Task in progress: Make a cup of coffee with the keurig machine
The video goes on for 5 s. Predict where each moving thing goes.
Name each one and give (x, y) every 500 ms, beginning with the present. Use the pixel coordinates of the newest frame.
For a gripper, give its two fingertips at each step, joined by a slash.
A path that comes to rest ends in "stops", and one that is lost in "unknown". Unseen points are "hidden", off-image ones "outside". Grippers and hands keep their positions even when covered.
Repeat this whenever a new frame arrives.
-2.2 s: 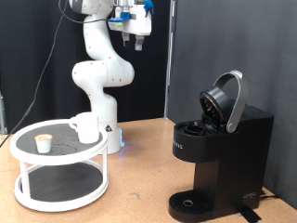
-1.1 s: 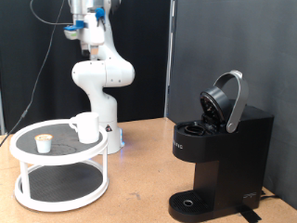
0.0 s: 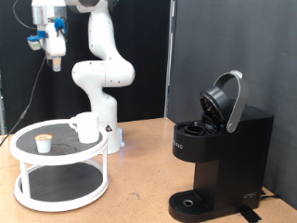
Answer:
gripper: (51, 66)/(55, 70) (40, 74)/(43, 79) (35, 82)/(39, 88) (36, 94)/(39, 101) (39, 108)/(42, 116) (40, 120)/(43, 128) (40, 128)/(43, 137) (40, 132)/(43, 141) (41, 135)/(42, 139) (41, 126)/(41, 126) (40, 121)/(40, 121)

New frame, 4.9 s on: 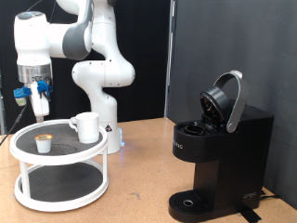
white coffee pod with orange top: (44, 144) (44, 144) (44, 144) (44, 144) (44, 144) (44, 144) (44, 144) (44, 140) (44, 127) (60, 117) (89, 107)
gripper: (40, 121)/(40, 121) (40, 122)/(40, 122) (39, 123)/(40, 126) (39, 126)/(41, 134) (41, 133)/(44, 142) (43, 136)/(47, 145) (43, 138)/(47, 146) (45, 138)/(46, 143) (44, 119)/(46, 123) (59, 113)/(61, 116) (90, 105)/(91, 108)

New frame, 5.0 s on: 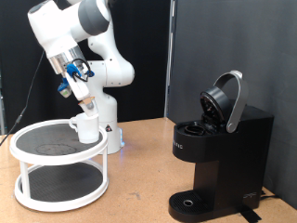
white coffee pod with orange top: (89, 107) (111, 98) (130, 93) (150, 88) (161, 87) (171, 87) (180, 86) (184, 96) (187, 107) (189, 116) (192, 122)
gripper: (90, 105)/(91, 108) (112, 98)/(111, 100) (141, 92)/(140, 95) (148, 87)/(149, 90) (171, 81)/(174, 84) (182, 80)/(186, 82) (182, 83)/(185, 85) (184, 94)/(187, 96) (187, 105)/(190, 108) (188, 115)/(191, 118) (189, 120)/(192, 124)

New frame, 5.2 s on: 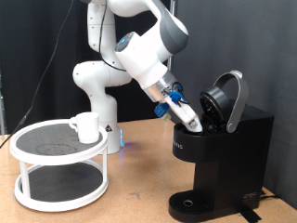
white coffee pod with orange top: (193, 124) (193, 125) (194, 125) (195, 126) (195, 127) (195, 131) stops
gripper: (189, 121)/(193, 125) (190, 117)/(197, 124) (189, 106)/(197, 112) (185, 118)/(193, 125) (186, 121)/(193, 129) (189, 115)/(195, 121) (188, 107)/(194, 113) (188, 104)/(194, 110) (186, 80)/(192, 84) (188, 59)/(195, 62) (199, 51)/(208, 53)

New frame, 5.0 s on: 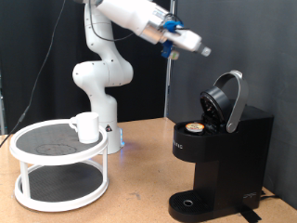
black keurig lid with silver handle: (223, 102) (223, 102) (223, 102) (223, 102) (223, 102) (223, 102) (222, 101) (215, 102) (209, 108) (206, 116) (204, 121)
gripper: (199, 51)/(208, 53) (221, 46)/(232, 45) (238, 46)/(251, 45) (251, 53)/(265, 53) (250, 59)/(262, 59) (248, 70)/(250, 70) (242, 77)/(242, 77) (229, 76)/(229, 76) (211, 88)/(211, 88) (200, 97)/(200, 97) (183, 114)/(183, 114)

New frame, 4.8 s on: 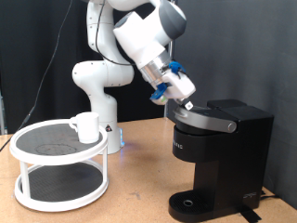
gripper: (189, 108)/(189, 108) (180, 114)/(180, 114) (183, 106)/(183, 106) (187, 85)/(187, 85) (179, 96)/(179, 96) (168, 99)/(168, 99) (158, 101)/(158, 101) (138, 91)/(138, 91) (131, 88)/(131, 88) (109, 79)/(109, 79) (88, 80)/(88, 80)

